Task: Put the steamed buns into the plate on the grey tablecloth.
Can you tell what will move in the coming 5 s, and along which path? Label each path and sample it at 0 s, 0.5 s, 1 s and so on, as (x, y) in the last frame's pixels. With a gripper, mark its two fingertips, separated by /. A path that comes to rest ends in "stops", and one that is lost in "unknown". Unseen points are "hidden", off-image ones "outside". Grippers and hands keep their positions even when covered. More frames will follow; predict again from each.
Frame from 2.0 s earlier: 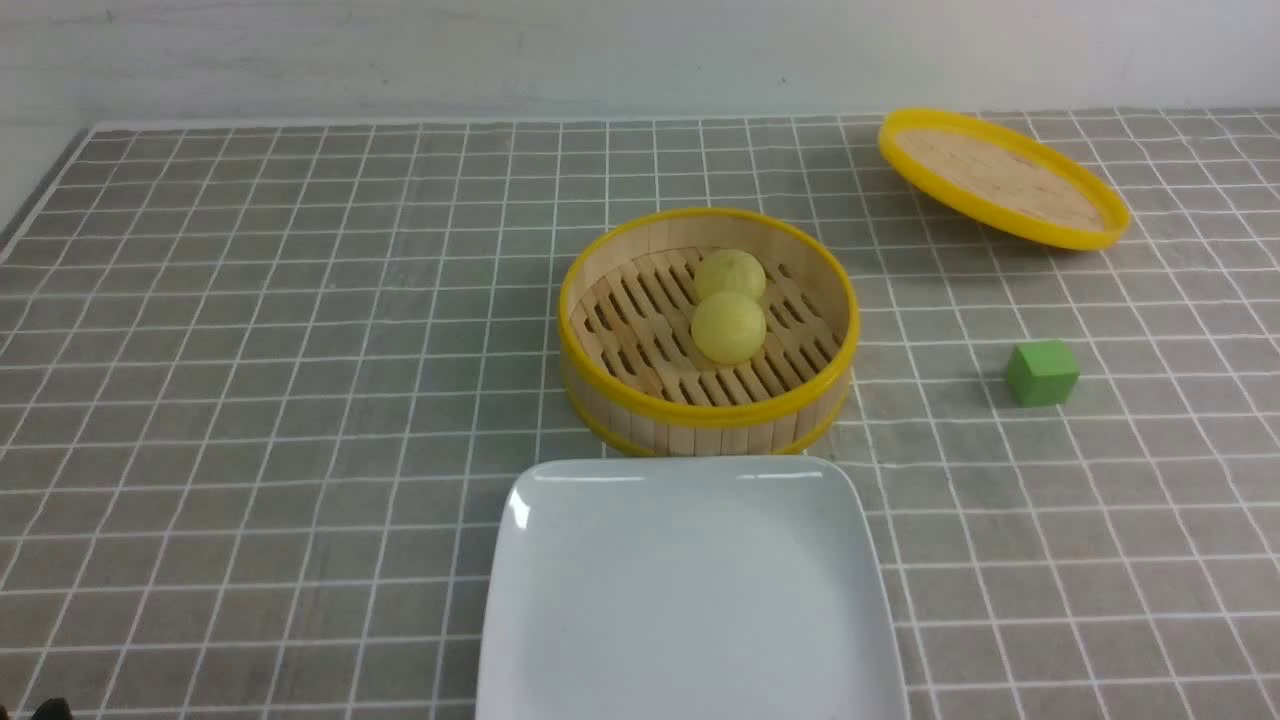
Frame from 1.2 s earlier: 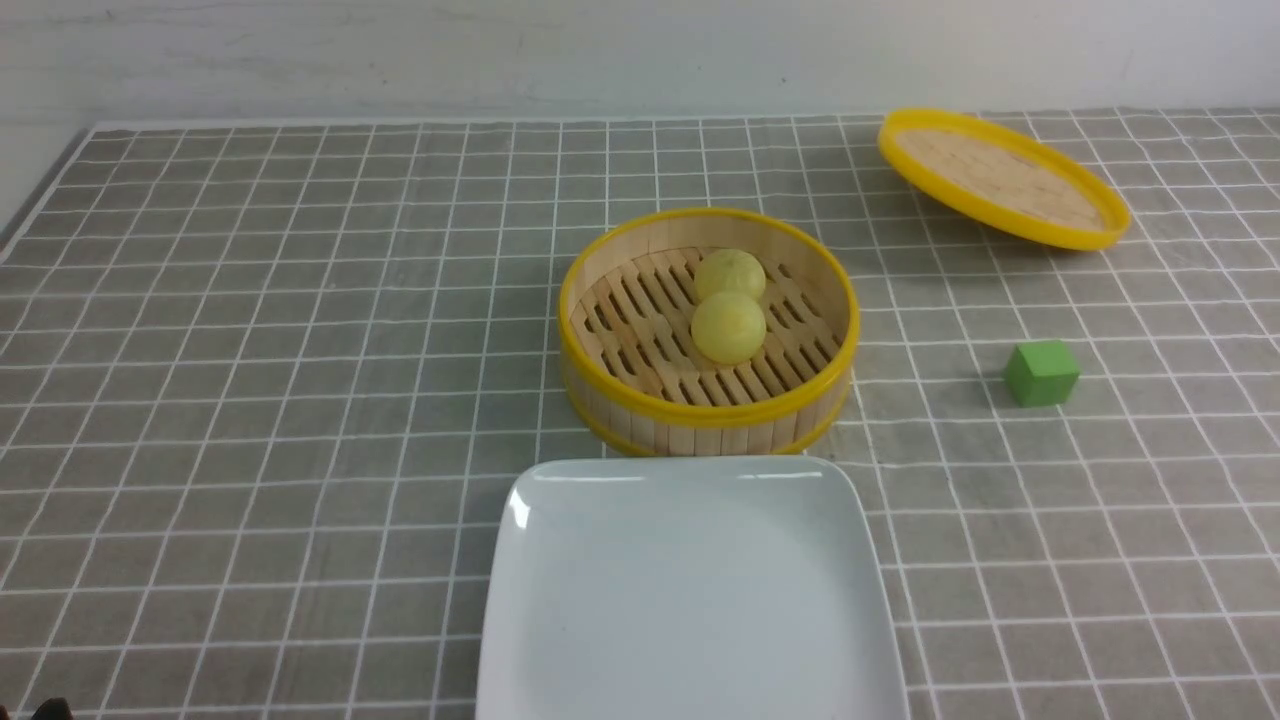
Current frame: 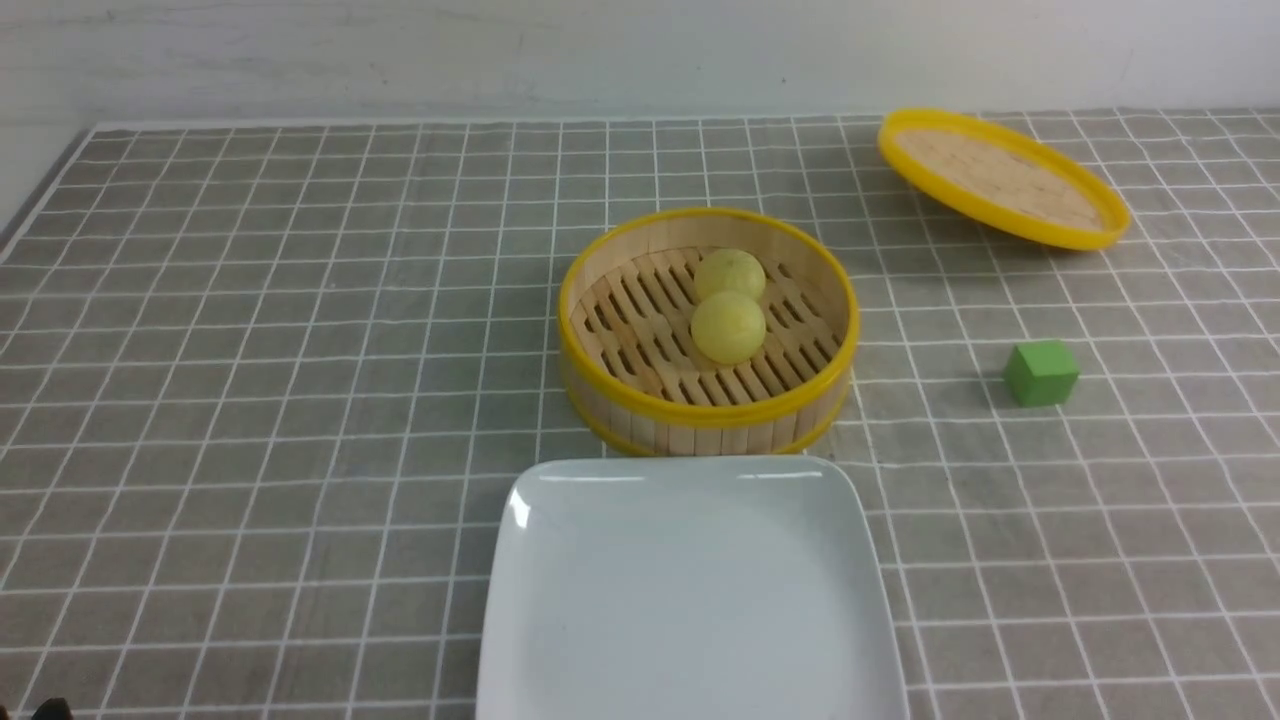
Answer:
yellow steamed bun: (728, 326) (728, 326) (728, 326) (726, 329) (842, 273) (859, 333) (790, 482) (722, 630) stops
yellow steamed bun: (730, 278) (730, 278) (730, 278) hidden (730, 278) hidden hidden hidden (735, 277) (770, 286) (814, 351)
robot's right gripper: outside (1235, 573)/(1249, 573) (844, 362)/(899, 349) (713, 322)/(758, 314) (819, 260)/(824, 259) (791, 625)/(796, 622) (701, 627)/(721, 611) (686, 339)/(760, 296) (705, 270)/(761, 254) (778, 225)/(783, 224) (780, 464)/(785, 462)

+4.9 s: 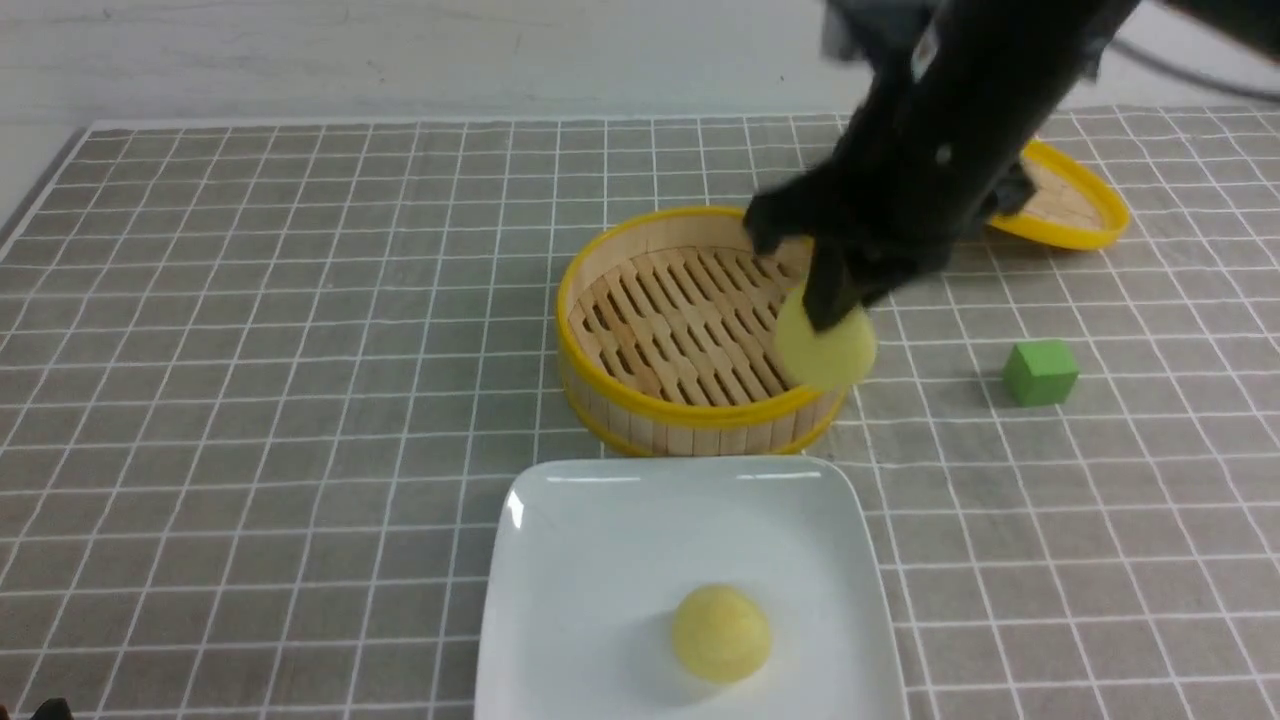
yellow steamed bun: (824, 340) (775, 394) (727, 449) (688, 494) (690, 502) stops
robot's right gripper: (807, 317)/(812, 316) (676, 557)/(701, 542) (689, 516)/(763, 472) (880, 391)/(881, 390) outside (1278, 519)/(1278, 517) (1268, 535)/(1271, 533) (1265, 543)/(1269, 539) outside outside outside

